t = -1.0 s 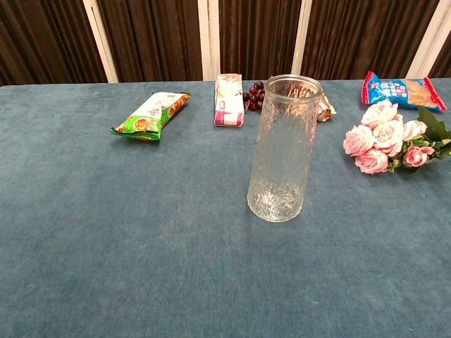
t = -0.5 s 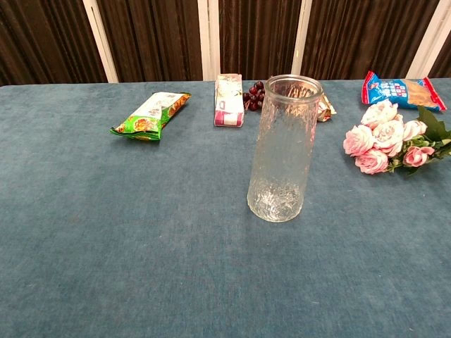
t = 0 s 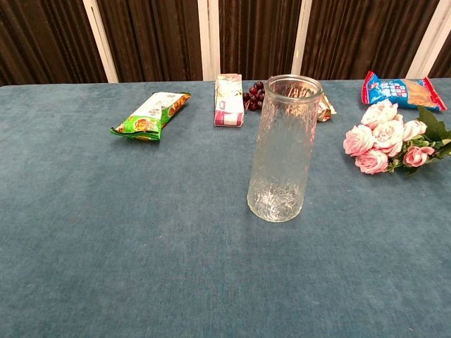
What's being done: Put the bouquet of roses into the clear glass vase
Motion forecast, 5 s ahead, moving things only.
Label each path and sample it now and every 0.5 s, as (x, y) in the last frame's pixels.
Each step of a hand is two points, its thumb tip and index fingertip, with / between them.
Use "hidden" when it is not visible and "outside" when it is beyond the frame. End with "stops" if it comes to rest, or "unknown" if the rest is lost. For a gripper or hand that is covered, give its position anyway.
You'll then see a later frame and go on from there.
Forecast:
pink rose bouquet: (402, 139) (402, 139) (402, 139) (402, 139) (402, 139) (402, 139) (400, 123) (389, 66) (371, 13) (334, 9) (298, 11)
black five-fingered robot hand: outside outside (450, 144)/(448, 97) (432, 163)/(407, 113) (407, 169)/(395, 115) (395, 161)/(391, 123) (391, 135)/(390, 111) (375, 77)/(378, 55) outside outside outside

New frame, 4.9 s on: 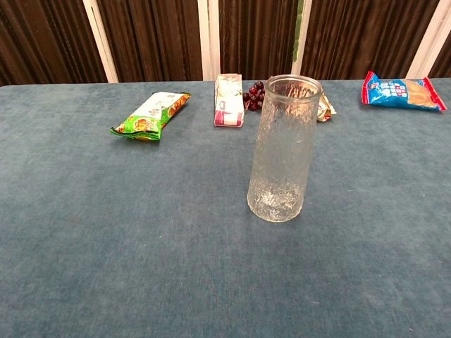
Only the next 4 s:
pink rose bouquet: (300, 11) (294, 15) (299, 22) (295, 41) (293, 43) stops
black five-fingered robot hand: outside outside outside (275, 7)/(285, 2) (292, 23)/(301, 12) (334, 38)/(334, 16) (405, 54)/(373, 20) outside outside

